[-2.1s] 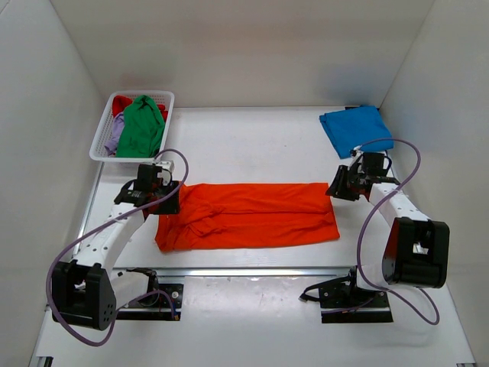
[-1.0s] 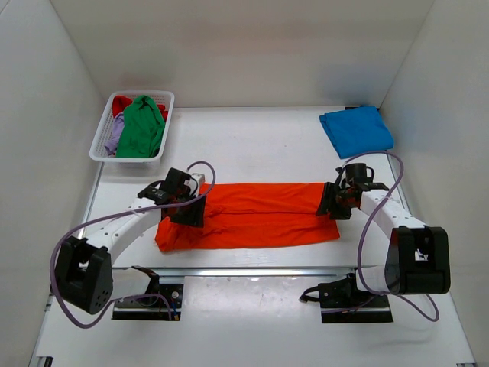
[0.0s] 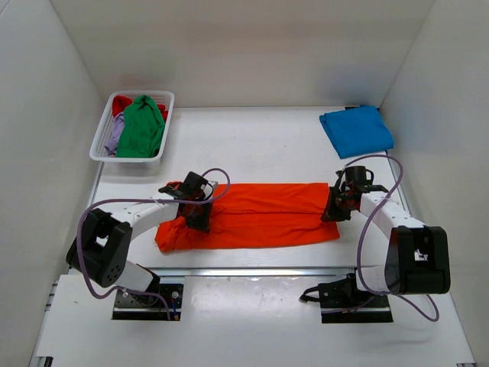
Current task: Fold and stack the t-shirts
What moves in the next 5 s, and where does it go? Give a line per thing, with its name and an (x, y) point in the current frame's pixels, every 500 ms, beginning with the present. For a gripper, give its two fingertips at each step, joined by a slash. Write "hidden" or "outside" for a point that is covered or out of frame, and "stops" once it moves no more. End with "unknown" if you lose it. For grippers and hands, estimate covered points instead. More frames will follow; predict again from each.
orange t-shirt: (247, 216) (247, 215) (246, 213) (245, 213) (246, 213) (255, 201) (257, 194) (249, 193) (245, 192) (246, 188) (247, 186)
robot's left gripper: (209, 231)/(209, 231) (208, 218)/(208, 218) (205, 214)/(205, 214) (198, 191)/(208, 192) (202, 225)/(209, 225) (216, 191)/(223, 192) (234, 155)/(242, 156) (215, 143)/(225, 143) (221, 138)/(230, 138) (218, 126)/(228, 123) (223, 171)/(234, 171)
robot's right gripper: (322, 218)/(322, 218) (326, 213)/(326, 213) (329, 206)/(329, 206) (328, 195)/(336, 197) (312, 189)/(314, 189) (312, 201)/(313, 202) (275, 238)/(276, 238) (264, 243)/(265, 243) (250, 244)/(253, 245) (249, 228)/(262, 228) (276, 229)/(290, 230)

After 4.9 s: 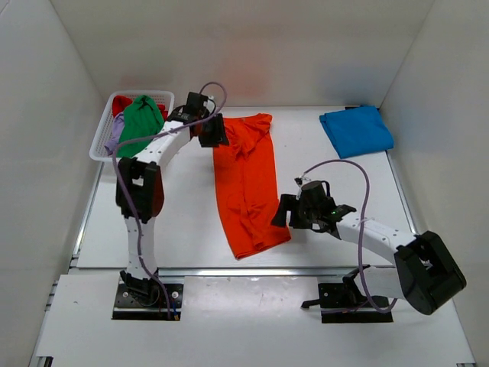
orange t-shirt: (247, 186) (247, 186) (246, 187) (245, 191) (245, 181) (246, 169) (245, 167) (244, 168) (244, 168) (245, 166) (247, 187)
robot's left gripper: (219, 145)/(230, 143) (215, 236)/(228, 236) (222, 247)/(236, 248) (224, 255)/(224, 255) (222, 234)/(222, 234) (221, 183)/(222, 183) (209, 180)/(218, 174) (210, 220)/(221, 214) (220, 217)/(221, 216) (222, 193)/(222, 193) (215, 239)/(215, 239)
robot's right gripper: (272, 223)/(286, 223) (279, 228)/(293, 230) (275, 244)/(275, 244) (268, 257)/(268, 257) (272, 238)/(272, 238) (272, 183)/(273, 183) (275, 184)/(286, 188) (271, 215)/(280, 220) (272, 214)/(272, 214) (272, 196)/(272, 196) (277, 238)/(277, 238)

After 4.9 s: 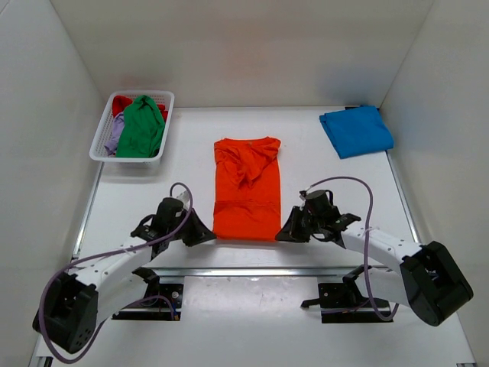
orange t-shirt: (247, 190) (248, 175) (248, 167) (247, 164) (247, 165) (288, 148) (342, 128) (352, 129) (357, 126) (359, 129) (361, 129)
robot's left gripper: (215, 236)/(215, 236) (218, 199)/(218, 199) (213, 135)/(220, 128) (205, 158)/(210, 152) (197, 161)/(202, 156) (201, 169)/(206, 164) (201, 170)/(206, 165) (206, 175)/(211, 170) (209, 179)/(215, 174) (210, 181)/(216, 176) (204, 194)/(221, 186)
robot's right gripper: (277, 237)/(277, 237) (276, 200)/(276, 200) (276, 132)/(288, 137) (269, 158)/(283, 165) (256, 164)/(256, 164) (301, 139)/(302, 139) (346, 110)/(347, 110) (369, 122)/(369, 122) (379, 116)/(380, 116) (376, 109)/(393, 107) (337, 123)/(362, 120)

